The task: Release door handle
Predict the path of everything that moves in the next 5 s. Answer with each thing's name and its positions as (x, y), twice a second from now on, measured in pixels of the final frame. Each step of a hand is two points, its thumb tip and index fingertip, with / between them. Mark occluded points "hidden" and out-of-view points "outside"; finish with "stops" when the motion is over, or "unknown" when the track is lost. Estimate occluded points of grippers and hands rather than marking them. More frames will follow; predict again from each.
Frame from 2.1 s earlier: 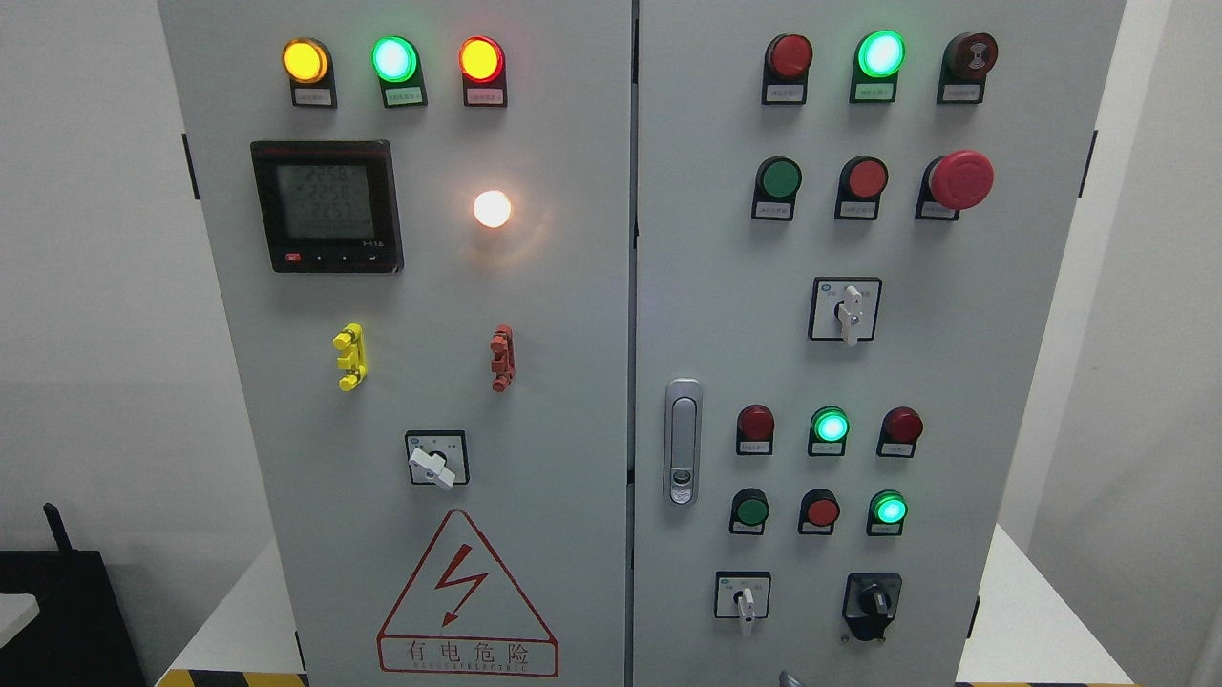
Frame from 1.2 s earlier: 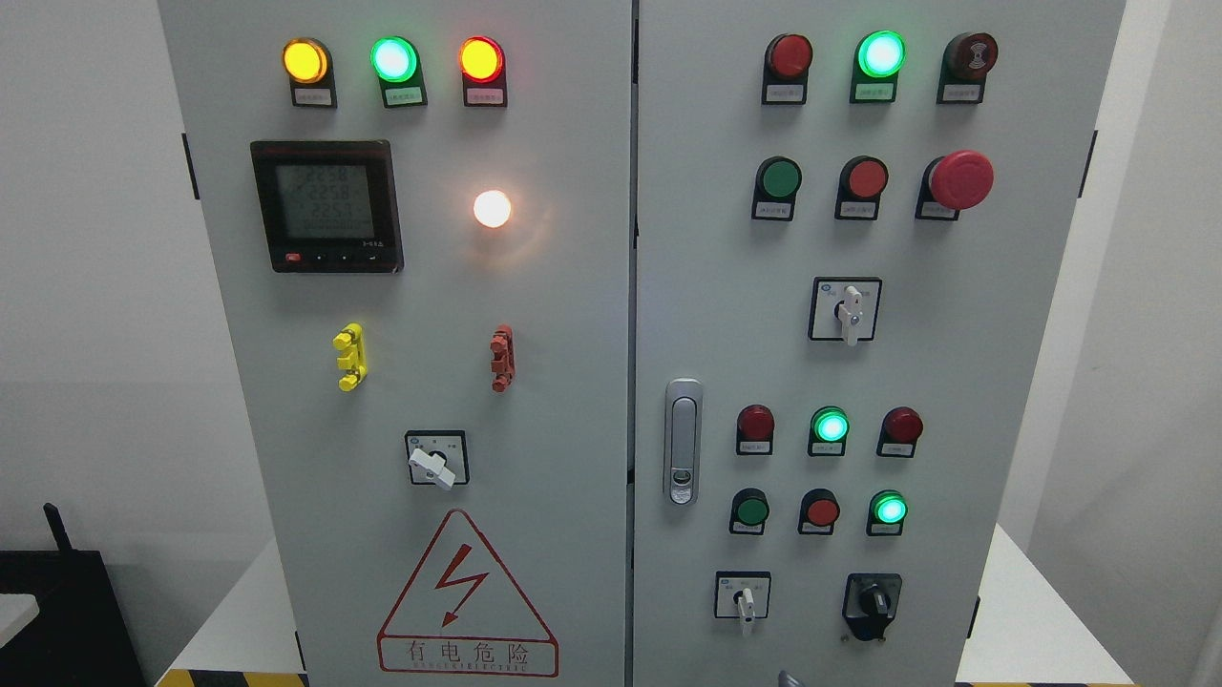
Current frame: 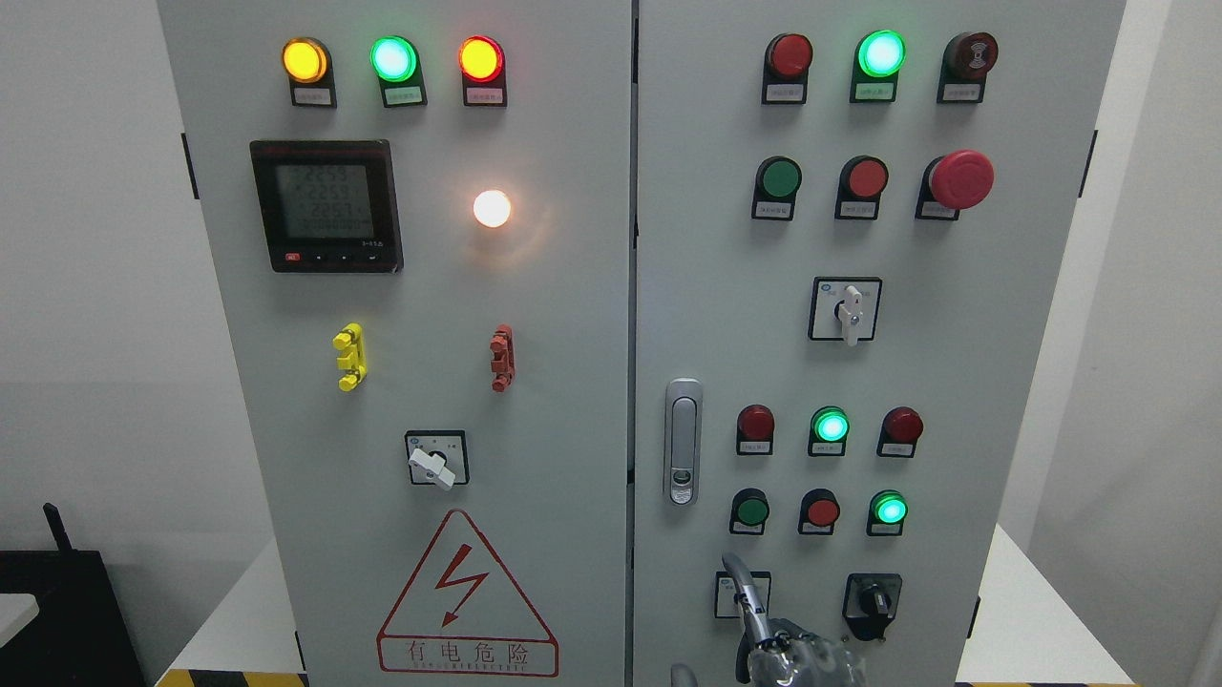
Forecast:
grey five-fingered robot hand: (678, 670)/(727, 557) (664, 632)/(705, 527) (657, 619)/(695, 514) (651, 607)/(687, 502) (649, 597)/(686, 496) (649, 595)/(685, 494) (646, 597)/(682, 496) (644, 599)/(681, 497) stops

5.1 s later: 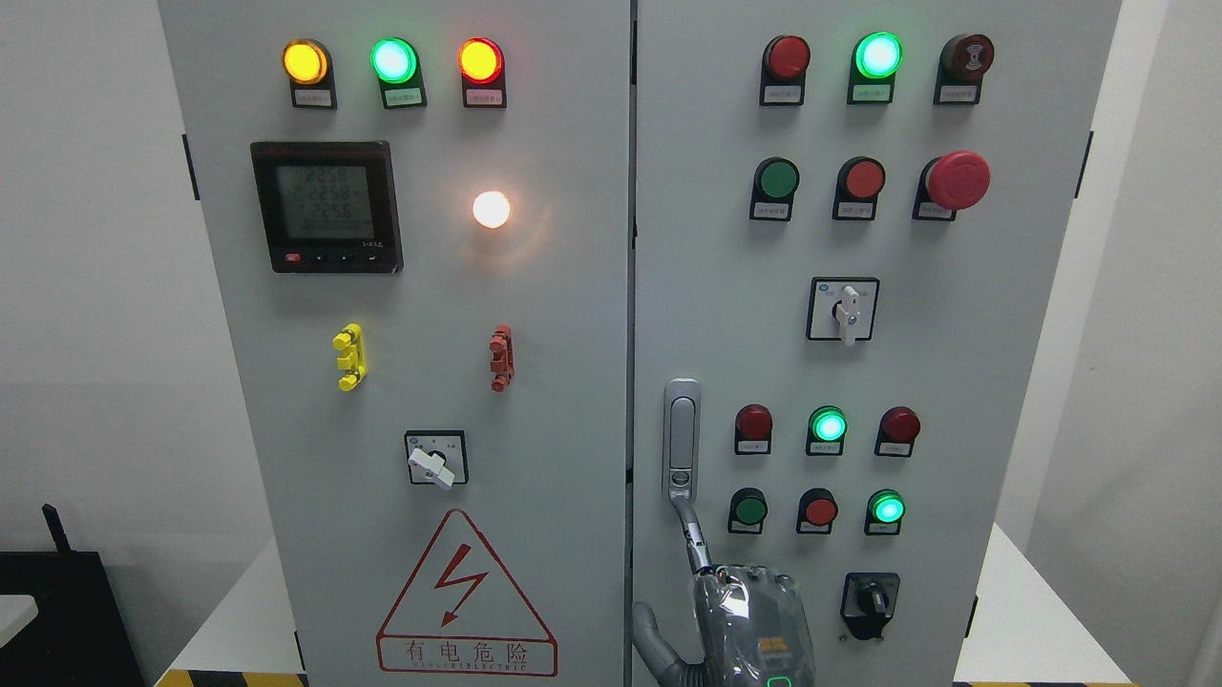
grey five-fingered robot hand: (642, 607)/(678, 498) (642, 609)/(678, 500) (641, 607)/(678, 499) (640, 602)/(679, 497) (642, 597)/(683, 496) (648, 602)/(683, 520) (653, 607)/(684, 572) (646, 588)/(696, 590) (647, 553)/(704, 569) (654, 520)/(705, 534) (658, 501)/(705, 515)

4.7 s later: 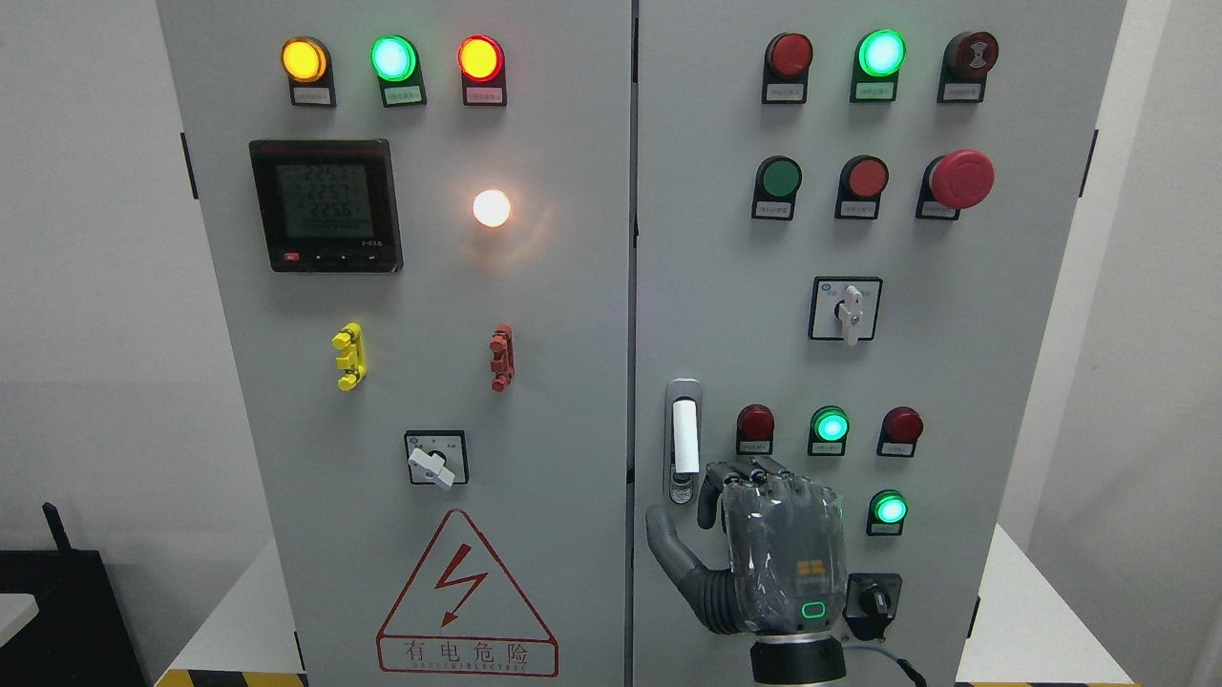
grey five-fingered robot hand: (657, 510)/(705, 523) (658, 495)/(706, 509) (658, 484)/(706, 498) (658, 478)/(707, 493) (661, 474)/(710, 490) (663, 471)/(713, 491) (665, 471)/(715, 493) (669, 471)/(719, 494) (674, 470)/(724, 493) (679, 469)/(729, 493) (686, 467)/(735, 492)

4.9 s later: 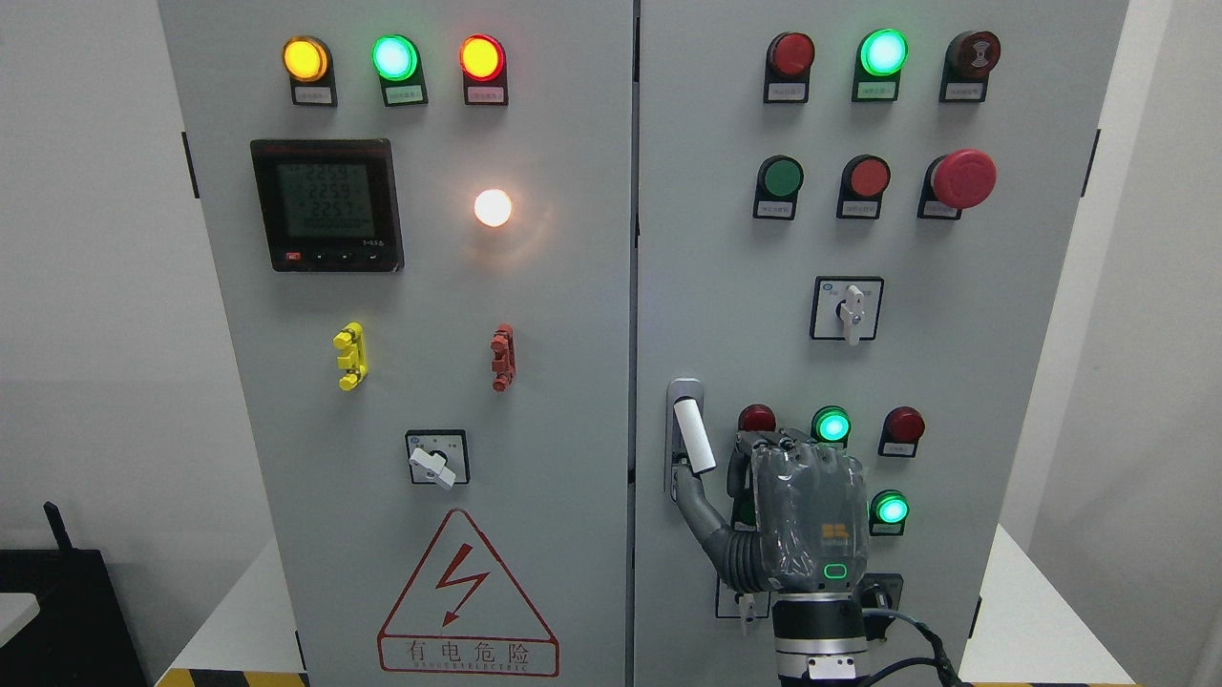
grey five-fingered robot hand: (684, 468)/(733, 492) (695, 464)/(745, 490) (699, 462)/(749, 490) (703, 460)/(752, 490) (706, 460)/(756, 489) (712, 458)/(760, 487) (715, 455)/(763, 485) (718, 452)/(766, 482) (721, 450)/(768, 481) stops

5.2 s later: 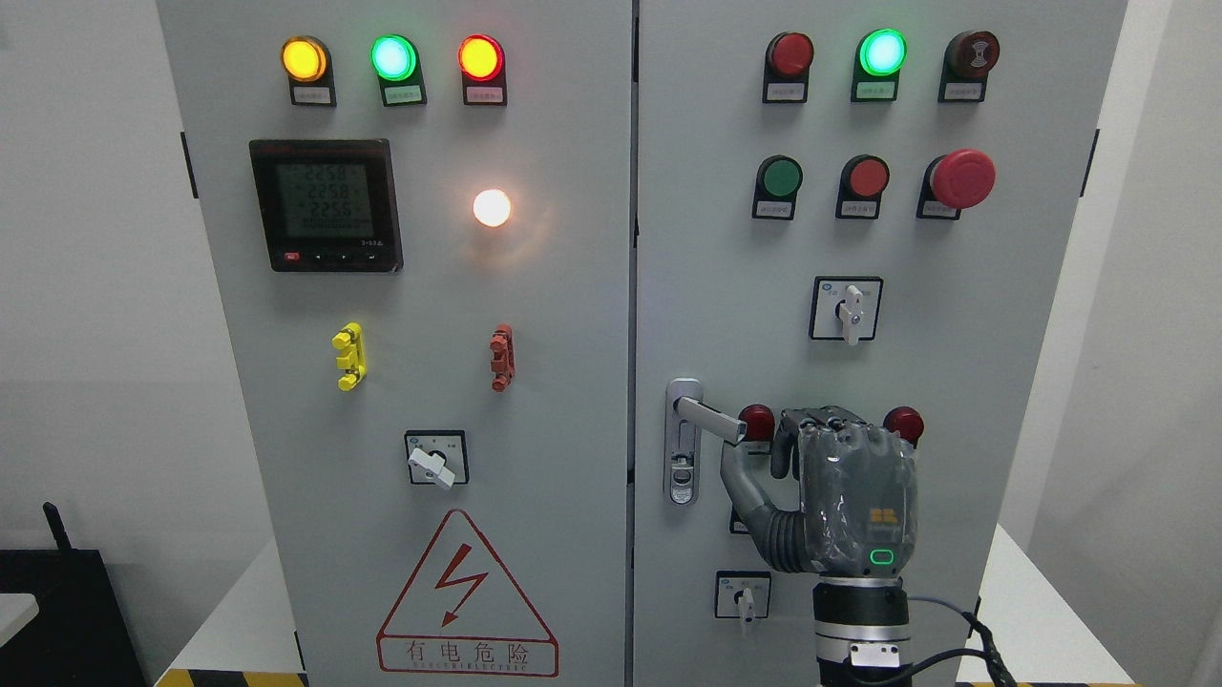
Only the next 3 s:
grey five-fingered robot hand: (729, 443)/(777, 475) (731, 441)/(779, 473) (738, 456)/(785, 487) (745, 472)/(791, 500) (762, 491)/(805, 505) (822, 525)/(850, 474) (866, 537)/(919, 430)

